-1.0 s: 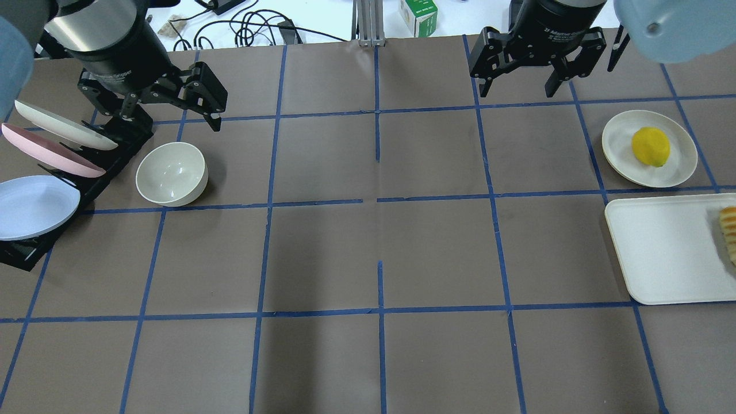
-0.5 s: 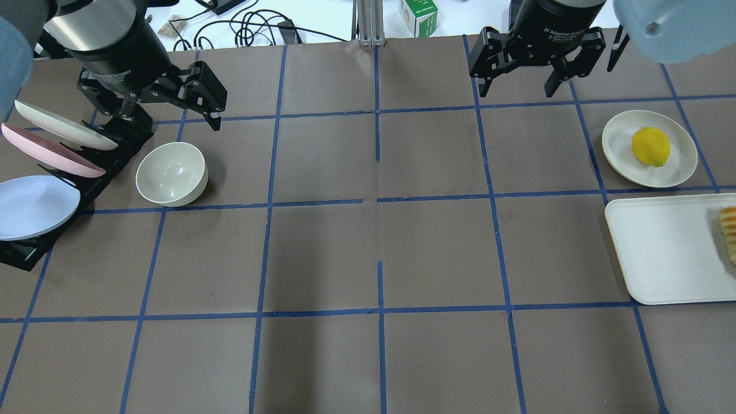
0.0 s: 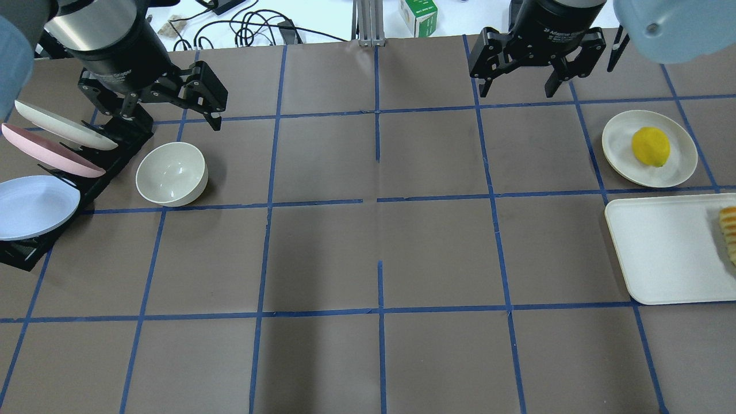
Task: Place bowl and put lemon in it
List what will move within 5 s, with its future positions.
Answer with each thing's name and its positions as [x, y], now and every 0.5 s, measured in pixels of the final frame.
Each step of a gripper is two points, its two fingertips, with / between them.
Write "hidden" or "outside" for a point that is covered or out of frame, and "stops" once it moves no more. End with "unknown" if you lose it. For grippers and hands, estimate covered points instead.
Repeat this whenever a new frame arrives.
white bowl: [171, 174] [171, 174] [171, 174] [171, 174] [171, 174] [174, 174] [183, 171] [204, 157] [307, 153] [357, 170] [367, 179]
yellow lemon: [651, 146] [651, 146] [651, 146] [651, 146] [651, 146] [654, 146] [665, 140] [697, 120] [701, 105] [613, 101] [512, 113]
robot's left gripper: [155, 127]/[217, 124] [141, 123]/[198, 120] [114, 141]/[158, 140] [126, 160]/[163, 160] [134, 168]/[169, 168] [143, 175]/[167, 175] [154, 176]/[154, 176] [176, 165]/[176, 165] [280, 163]/[280, 163] [329, 184]/[329, 184] [336, 187]/[341, 186]
robot's right gripper: [484, 92]/[545, 92] [492, 87]/[554, 86] [587, 78]/[645, 75] [651, 111]/[695, 103] [640, 138]/[677, 131] [634, 148]/[667, 140] [646, 141]/[670, 135] [676, 121]/[705, 113] [677, 105]/[710, 97] [584, 101]/[618, 96] [490, 115]/[524, 114]

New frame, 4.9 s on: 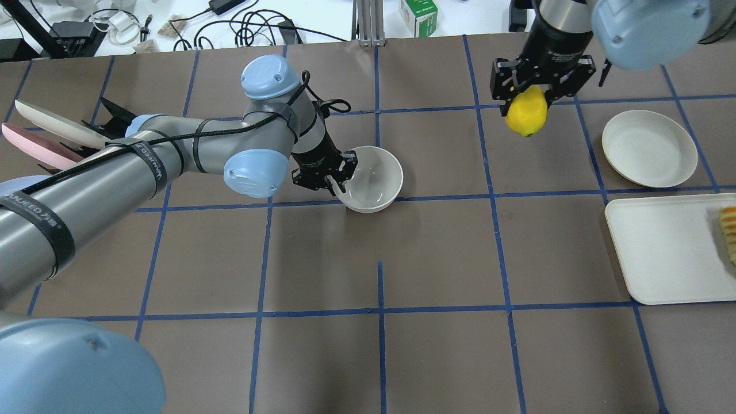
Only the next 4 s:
yellow lemon: [527, 110] [444, 125] [380, 155] [365, 177] [362, 180] [364, 184] stops
robot's left gripper: [338, 189]/[340, 189] [283, 159]/[313, 152] [217, 137]/[267, 134] [197, 133]/[253, 130] [161, 133]/[219, 133] [144, 136]/[203, 134] [148, 138]/[206, 136] stops
robot's right gripper: [503, 112]/[537, 111] [427, 124]/[458, 125] [360, 153]/[389, 155] [354, 175]/[381, 176] [350, 176]/[386, 177] [351, 150]/[398, 151] [434, 105]/[491, 107] [491, 93]/[555, 93] [490, 98]/[553, 99]

